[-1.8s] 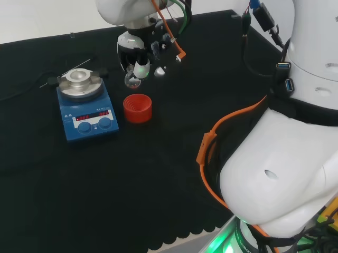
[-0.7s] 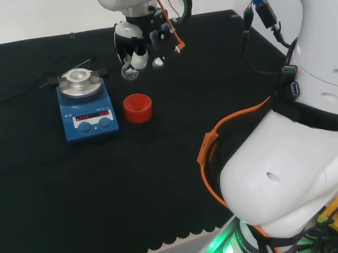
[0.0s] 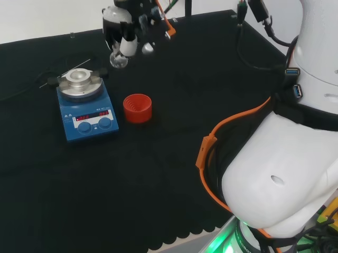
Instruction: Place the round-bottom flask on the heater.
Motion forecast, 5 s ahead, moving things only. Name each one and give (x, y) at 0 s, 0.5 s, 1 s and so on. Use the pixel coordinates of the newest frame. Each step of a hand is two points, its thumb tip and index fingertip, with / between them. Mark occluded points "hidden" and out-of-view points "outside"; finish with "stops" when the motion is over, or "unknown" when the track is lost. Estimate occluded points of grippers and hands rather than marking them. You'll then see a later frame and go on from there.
round-bottom glass flask: (118, 57) (106, 49) (99, 46) (94, 40) (89, 38) (82, 41) (75, 44) (70, 45) (65, 47) (62, 48) (62, 52)
five-fingered robot hand: (120, 53)/(112, 51) (108, 44)/(100, 42) (101, 41)/(93, 39) (96, 35)/(88, 32) (90, 34)/(82, 31) (83, 36)/(76, 33) (77, 39)/(69, 36) (71, 40)/(64, 38) (66, 42)/(59, 39) (63, 43)/(55, 41) (64, 47)/(56, 45)

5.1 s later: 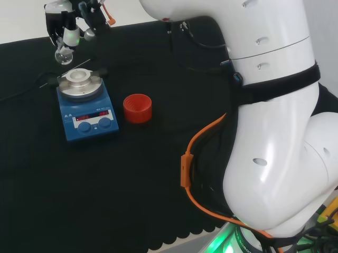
round-bottom glass flask: (63, 53) (69, 59) (69, 61) (68, 64) (73, 66) (77, 67) (77, 70) stops
five-fingered robot hand: (65, 48)/(57, 46) (71, 54)/(63, 53) (70, 57)/(62, 56) (70, 59)/(62, 57) (74, 62)/(67, 60) (78, 63)/(70, 61) (79, 65)/(71, 63) (78, 68)/(70, 65) (78, 68)/(71, 65) (75, 68)/(67, 60) (71, 68)/(63, 53)

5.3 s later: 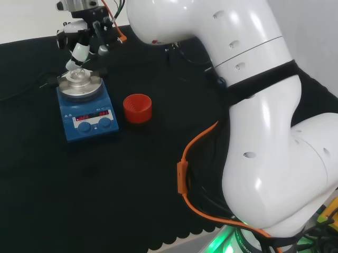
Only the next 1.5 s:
five-fingered robot hand: (69, 67)/(61, 48) (70, 65)/(62, 46) (71, 60)/(62, 40) (78, 59)/(70, 38)

